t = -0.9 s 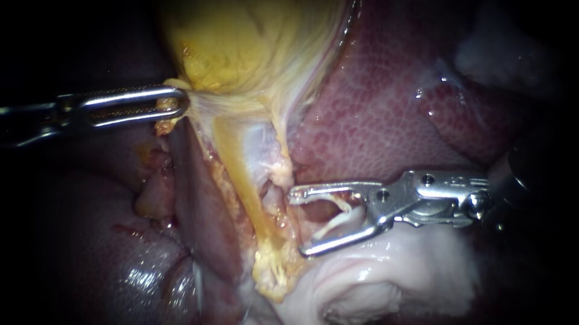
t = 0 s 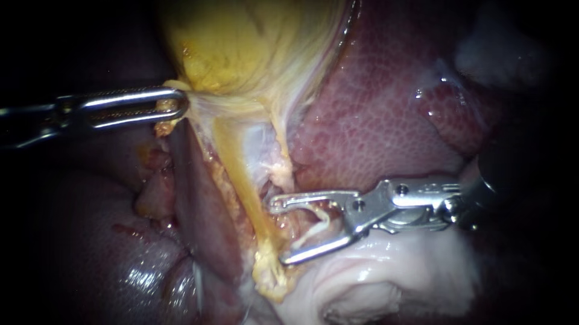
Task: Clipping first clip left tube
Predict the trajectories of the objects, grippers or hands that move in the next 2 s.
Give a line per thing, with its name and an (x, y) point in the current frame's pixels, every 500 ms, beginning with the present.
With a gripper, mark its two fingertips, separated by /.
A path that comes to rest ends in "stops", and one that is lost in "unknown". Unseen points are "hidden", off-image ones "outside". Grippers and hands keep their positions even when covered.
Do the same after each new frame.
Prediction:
white surgical clip: (308, 221) (289, 214) (290, 207) (276, 230) (271, 255)
right gripper: (270, 203)/(282, 260) (255, 194)/(264, 249) (261, 186)/(263, 237) (257, 209)/(251, 262) (241, 238)/(249, 288)

